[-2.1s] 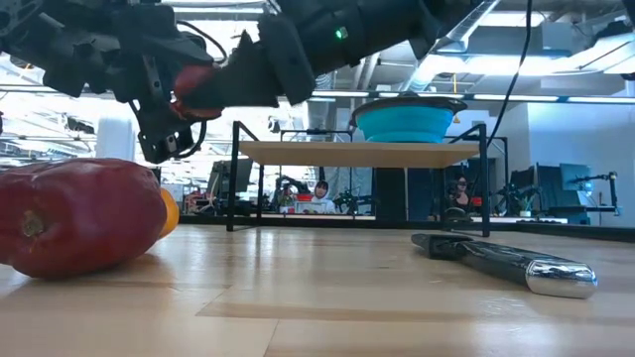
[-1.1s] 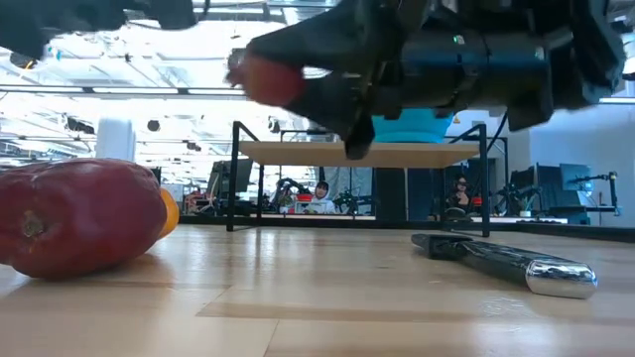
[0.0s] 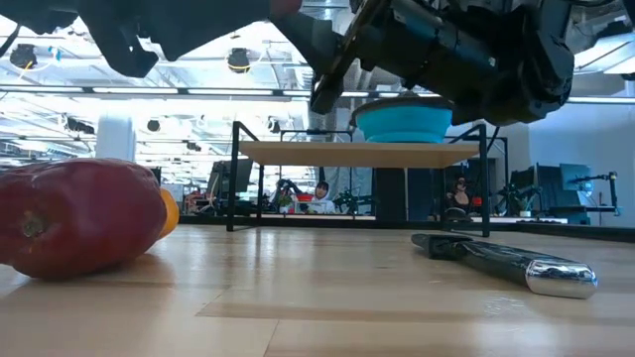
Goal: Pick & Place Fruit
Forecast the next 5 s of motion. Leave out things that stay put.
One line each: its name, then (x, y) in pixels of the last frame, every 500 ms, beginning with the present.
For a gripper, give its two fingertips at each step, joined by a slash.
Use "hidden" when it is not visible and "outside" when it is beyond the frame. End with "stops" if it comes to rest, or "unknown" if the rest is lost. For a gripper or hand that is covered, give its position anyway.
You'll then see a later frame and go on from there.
small red pomegranate: (278, 1) (270, 27) (263, 52) (258, 76) (259, 98) (260, 116) (262, 113) (267, 108) (281, 115) (313, 134) (345, 153)
robot's left gripper: outside/(270, 6) outside (280, 3)/outside (266, 115)/(251, 93) (270, 127)/(257, 106) (270, 127)/(257, 106) (271, 125)/(260, 103) (275, 119)/(267, 94) (277, 121)/(268, 89) (286, 117)/(276, 69) (288, 111)/(278, 63)
robot's right gripper: outside outside outside/(243, 52) (303, 92)/(301, 121) (276, 48)/(277, 71) (271, 72)/(278, 94) (272, 95)/(284, 111) (257, 106)/(274, 118) (262, 106)/(272, 113) (265, 105)/(278, 118) (311, 141)/(320, 155)

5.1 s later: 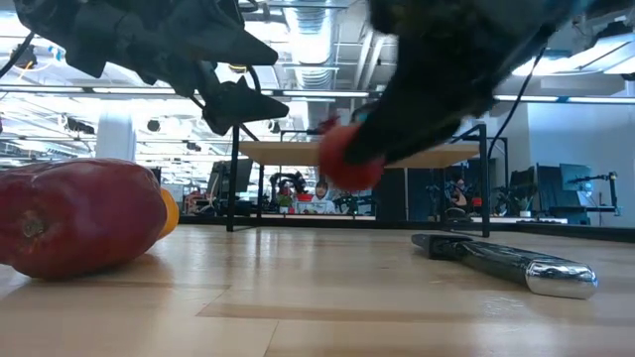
small red pomegranate: (351, 157) (395, 58) (378, 86) hidden hidden hidden hidden hidden hidden hidden hidden
orange-yellow mango: (135, 212) (135, 212) (135, 212) (135, 212) (135, 212) (135, 212) (135, 212) (135, 212) (134, 212) (139, 203) (168, 155)
robot's left gripper: (288, 111)/(278, 63) (283, 101)/(264, 48) (283, 99)/(266, 45) (285, 93)/(266, 37) (284, 90)/(264, 33) (215, 86)/(172, 43) (104, 152)/(28, 128) (113, 188)/(50, 172) (119, 213)/(55, 208) (135, 225)/(84, 223) (174, 171)/(146, 160)
robot's right gripper: (342, 158)/(350, 168) (389, 58)/(402, 68) (365, 85)/(380, 91) (365, 106)/(381, 113) (358, 87)/(377, 95) (312, 8)/(330, 31) (262, 78)/(296, 97) (267, 57)/(301, 83) (246, 59)/(279, 91) (226, 82)/(254, 117) (214, 119)/(244, 144)

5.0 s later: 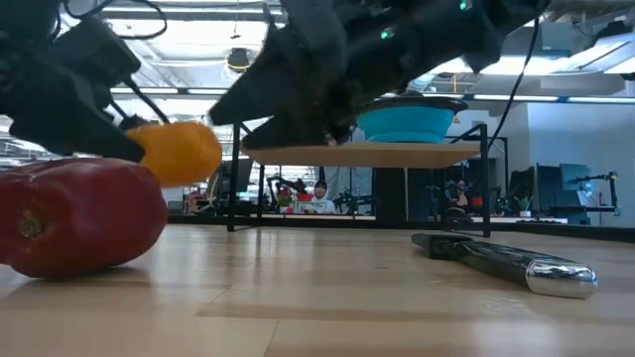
orange-yellow mango: (168, 155) (176, 155) (222, 206) (380, 45) (384, 66) (388, 91) (386, 96) (391, 97) stops
robot's left gripper: (174, 171)/(146, 160) (180, 159)/(153, 145) (188, 162)/(147, 141) (203, 158)/(171, 135) (203, 155)/(175, 135) (203, 155)/(175, 134) (203, 155)/(175, 134) (203, 155)/(175, 134) (203, 155)/(175, 134) (203, 155)/(175, 134) (196, 154)/(163, 130)
robot's right gripper: (214, 119)/(244, 144) (149, 134)/(187, 148) (201, 193)/(227, 198) (372, 17)/(391, 37) (376, 67)/(396, 69) (376, 92)/(397, 93) (372, 101)/(399, 100) (382, 100)/(409, 95) (385, 112)/(411, 109) (389, 93)/(418, 90) (367, 29)/(393, 36)

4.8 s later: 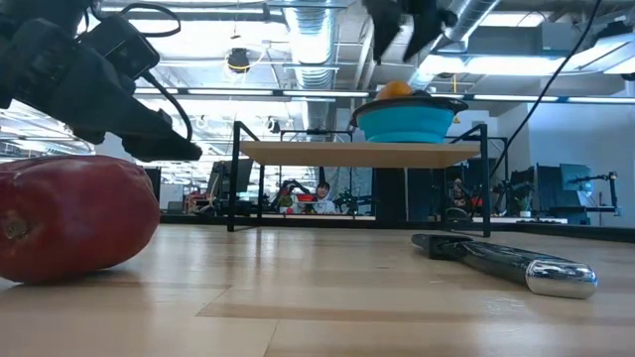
large dark red fruit: (62, 219) (62, 219) (62, 219) (67, 219) (78, 220) (97, 216) (132, 211) (204, 212) (276, 213) (318, 215) (315, 217)
robot's left gripper: (201, 155)/(173, 134) (170, 147)/(115, 116) (62, 194)/outside (51, 258)/outside (137, 235)/(118, 151) (159, 227)/(146, 163) (208, 156)/(184, 114) outside (223, 3)/outside (301, 118)/(268, 83) (317, 222)/(320, 200)
robot's right gripper: (376, 63)/(404, 64) (343, 4)/(366, 24) (111, 66)/(172, 109) (185, 125)/(240, 181) (183, 105)/(259, 173) (205, 116)/(284, 182) (301, 143)/(364, 176) (235, 77)/(293, 127) (218, 114)/(272, 144) (381, 20)/(402, 72) outside/(443, 62)

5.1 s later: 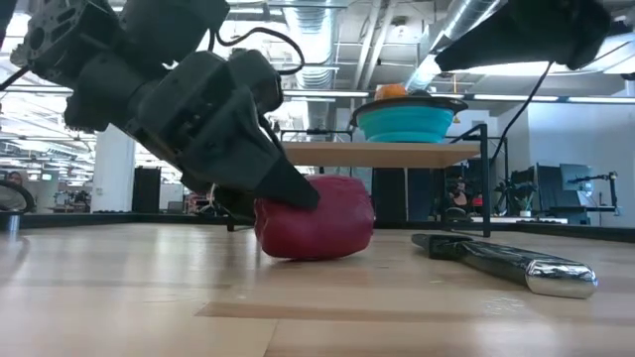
large dark red fruit: (315, 217) (303, 194) (285, 56) (348, 46) (417, 46) (453, 16) (424, 51) (424, 86) (418, 88) (416, 90) (413, 92)
robot's left gripper: (316, 226)/(319, 205) (312, 205)/(304, 186) (310, 67)/(265, 8) (311, 70)/(269, 16) (327, 82)/(290, 26) (333, 97)/(299, 40) (325, 78)/(281, 13) (327, 73)/(284, 7) (327, 73)/(284, 7) (326, 72)/(283, 6) (322, 69)/outside
robot's right gripper: outside/(437, 66) (408, 141)/(439, 180) (298, 89)/(336, 129) outside/(311, 63) (332, 80)/(353, 118) outside/(449, 13) (419, 42)/(436, 54) (412, 84)/(431, 93) (404, 82)/(426, 96) (401, 75)/(425, 91) (434, 30)/(455, 47)

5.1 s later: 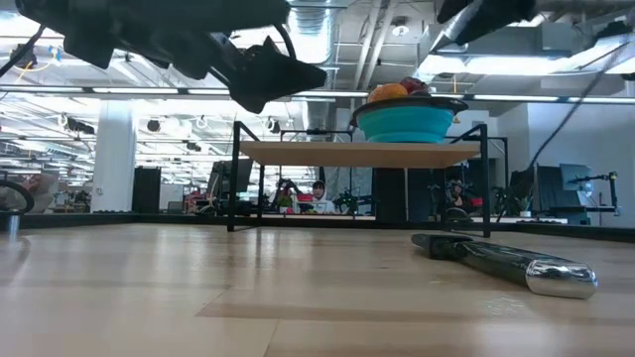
black knife with chrome end: (504, 264) (504, 264) (500, 263) (423, 225) (302, 146) (264, 89) (284, 113) (289, 125) hidden hidden hidden
robot's left gripper: (325, 79)/(291, 19) (328, 88)/(308, 39) (326, 91)/(308, 42) (226, 129)/(201, 96) (164, 141)/(132, 109) (160, 136)/(126, 102) (160, 135)/(126, 102) (160, 135)/(126, 101) (161, 133)/(126, 98) stops
robot's right gripper: (437, 24)/(455, 44) (477, 137)/(506, 156) (481, 291)/(517, 279) (452, 290)/(466, 286) (241, 104)/(259, 111) (259, 86)/(271, 90) (287, 117)/(297, 120) (285, 123)/(295, 127) (288, 130)/(299, 134) (286, 138)/(298, 141) (274, 104)/(284, 108)

